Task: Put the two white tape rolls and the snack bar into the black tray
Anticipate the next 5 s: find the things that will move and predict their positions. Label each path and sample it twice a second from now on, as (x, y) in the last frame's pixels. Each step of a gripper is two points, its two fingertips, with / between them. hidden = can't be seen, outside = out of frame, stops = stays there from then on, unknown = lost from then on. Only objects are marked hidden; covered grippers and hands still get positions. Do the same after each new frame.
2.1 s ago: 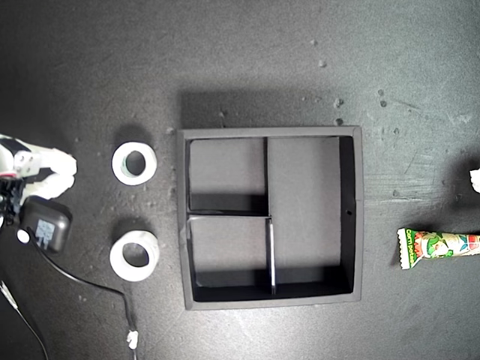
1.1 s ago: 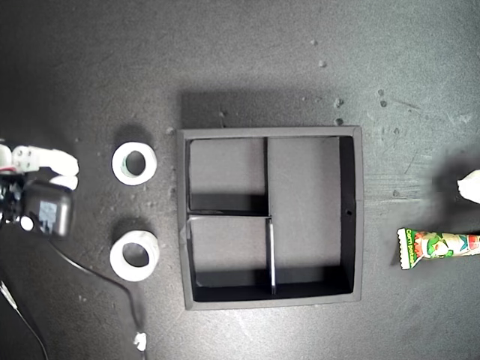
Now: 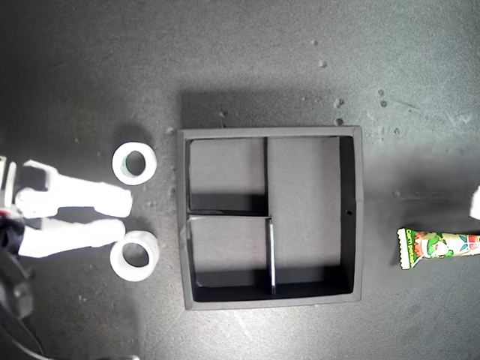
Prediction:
small white tape roll: (134, 163) (134, 163) (132, 161) (128, 146) (167, 180) (198, 220) (233, 261) (237, 254) (228, 254) stops
green wrapped snack bar: (474, 245) (474, 245) (474, 245) (474, 245) (473, 246) (473, 227) (468, 201) (411, 208) (349, 210) (328, 219) (320, 213)
robot's left gripper: (128, 221)/(131, 211) (131, 196)/(138, 182) (122, 182)/(128, 169) (124, 163)/(125, 160) (163, 193)/(164, 190) (176, 246)/(177, 243) (217, 274)/(218, 272) (220, 273)/(221, 272) (209, 279)/(220, 264) (138, 245)/(145, 225) (123, 285)/(125, 266)
robot's right gripper: (472, 212)/(472, 210) (478, 244)/(474, 221) (470, 274)/(462, 253) (478, 288)/(475, 255) (465, 270)/(461, 238) (472, 236)/(472, 232) (465, 198)/(463, 195) (379, 221)/(376, 220) (331, 222)/(328, 221) (319, 243)/(313, 242) (334, 249)/(307, 245)

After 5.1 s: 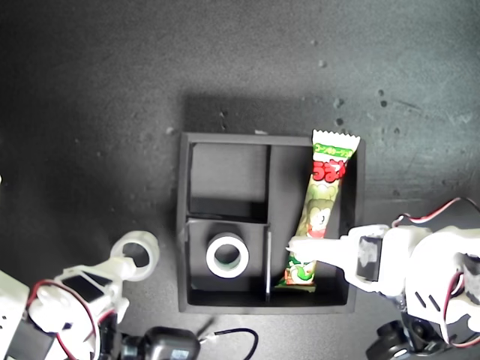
large white tape roll: (135, 256) (143, 255) (151, 254) (139, 245) (127, 235) (149, 223) (194, 209) (239, 195) stops
robot's left gripper: (127, 294)/(129, 275) (147, 282)/(150, 262) (135, 286)/(139, 265) (150, 286)/(155, 264) (146, 261)/(147, 256) (127, 222)/(128, 219) (215, 206)/(216, 205) (213, 204)/(228, 180) (130, 146)/(131, 144) (68, 150)/(68, 150) (80, 160)/(80, 159)
robot's right gripper: (343, 251)/(312, 246) (469, 295)/(458, 293) outside outside/(478, 277) outside outside (451, 193)/(451, 193) (437, 203)/(437, 202) (445, 205)/(445, 205) (470, 192)/(470, 192) (478, 189)/(478, 189)

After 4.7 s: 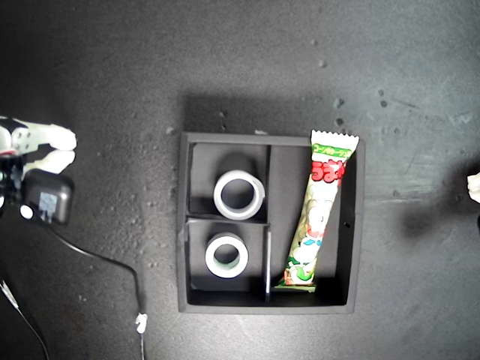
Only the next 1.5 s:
robot's left gripper: (69, 154)/(69, 154) (77, 167)/(78, 166) (59, 182)/(59, 182) (59, 182)/(59, 182)

